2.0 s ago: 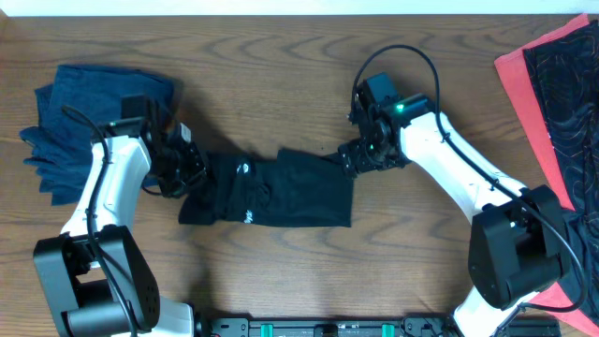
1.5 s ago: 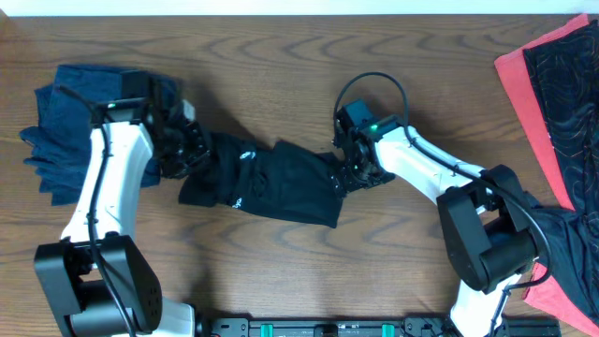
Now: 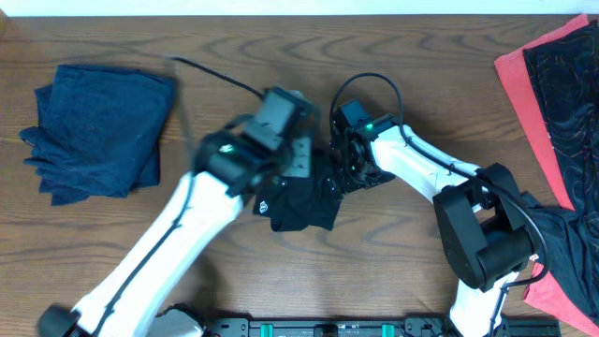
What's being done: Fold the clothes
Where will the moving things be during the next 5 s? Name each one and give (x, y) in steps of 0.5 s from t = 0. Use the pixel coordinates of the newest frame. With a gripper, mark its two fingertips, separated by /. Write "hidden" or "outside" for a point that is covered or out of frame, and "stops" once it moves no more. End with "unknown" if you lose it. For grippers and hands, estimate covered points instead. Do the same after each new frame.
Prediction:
black garment with white logo: (300, 191) (303, 189) (309, 193) (308, 192) (306, 186) (310, 181) (310, 181) (308, 182) (304, 182) stops
robot's left gripper: (279, 147)/(305, 149) (230, 144)/(254, 140) (258, 170)/(280, 165) (243, 162)/(265, 159) (245, 175)/(267, 171) (246, 164)/(268, 161) (275, 153)/(296, 155) (275, 173)/(293, 174) (269, 176)/(284, 172) stops
robot's right gripper: (334, 195)/(371, 182) (343, 158)/(385, 148) (331, 161)/(370, 151) (332, 180)/(343, 178) (331, 179)/(344, 175) (338, 158)/(357, 150) (340, 159)/(360, 151) (350, 158)/(370, 151) (353, 165)/(375, 158) (317, 155)/(336, 148) (306, 185)/(325, 180)

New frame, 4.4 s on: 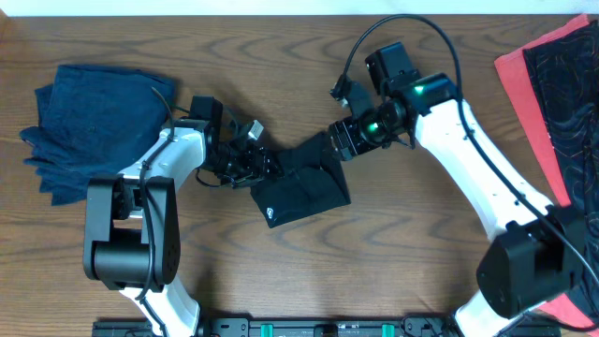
robot's left gripper: (266, 180)/(283, 175) (266, 180)/(283, 175) (265, 187)/(282, 182) (275, 198)/(293, 192) (257, 163)/(282, 158) (259, 174)/(283, 168) (253, 193)/(277, 186) (251, 203)/(273, 195) (228, 187)/(262, 171) (233, 171)/(265, 158) (262, 166)/(263, 166)
robot's right gripper: (321, 151)/(340, 145) (305, 181)/(324, 174) (308, 175)/(328, 173) (340, 136)/(364, 135) (323, 153)/(344, 149) (294, 203)/(308, 199) (309, 205)/(329, 198) (317, 176)/(338, 170) (319, 177)/(340, 171) stops

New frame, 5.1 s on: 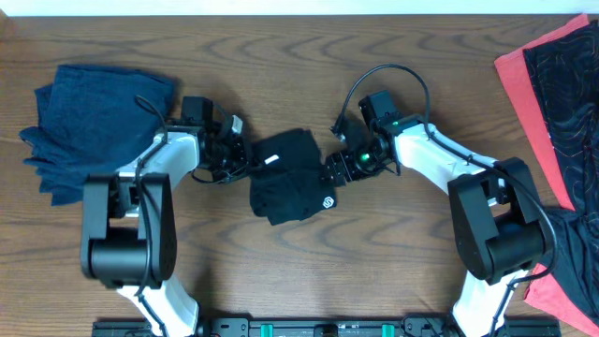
black garment with white logo: (291, 177) (212, 142) (133, 108) (101, 112) (96, 115) (89, 115) stops
robot's left gripper: (259, 166)/(260, 166) (153, 77)/(154, 76) (87, 92)/(88, 91) (32, 121)/(59, 88) (46, 120)/(76, 86) (169, 116)/(211, 106) (172, 150)/(219, 146) (146, 170)/(202, 169) stops
robot's right gripper: (323, 179)/(345, 173) (370, 146)/(398, 143) (373, 154)/(401, 151) (375, 157)/(403, 153) (371, 154)/(408, 150) (371, 129)/(409, 121) (429, 103)/(476, 103) (466, 141)/(524, 148) (453, 198)/(506, 208) (447, 209)/(500, 218) (441, 221)/(493, 226)

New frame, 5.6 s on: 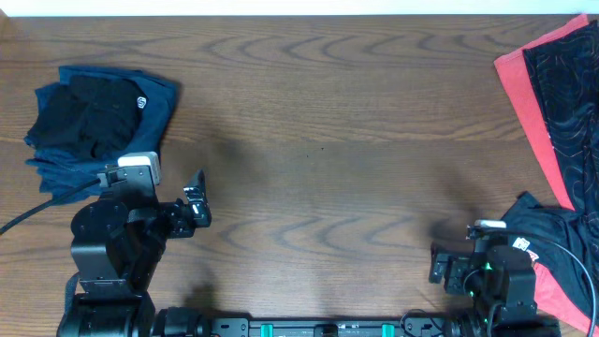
robot's left gripper: (146, 173)/(202, 172) (146, 173)/(202, 172) (146, 173)/(202, 172) (146, 173)/(202, 172) (146, 173)/(202, 172) (143, 198)/(199, 196) (159, 202)/(209, 199) (160, 191)/(209, 188) stops
robot's right gripper: (435, 244)/(484, 248) (442, 188)/(499, 184) (438, 185)/(494, 181) (433, 189)/(487, 184) stops

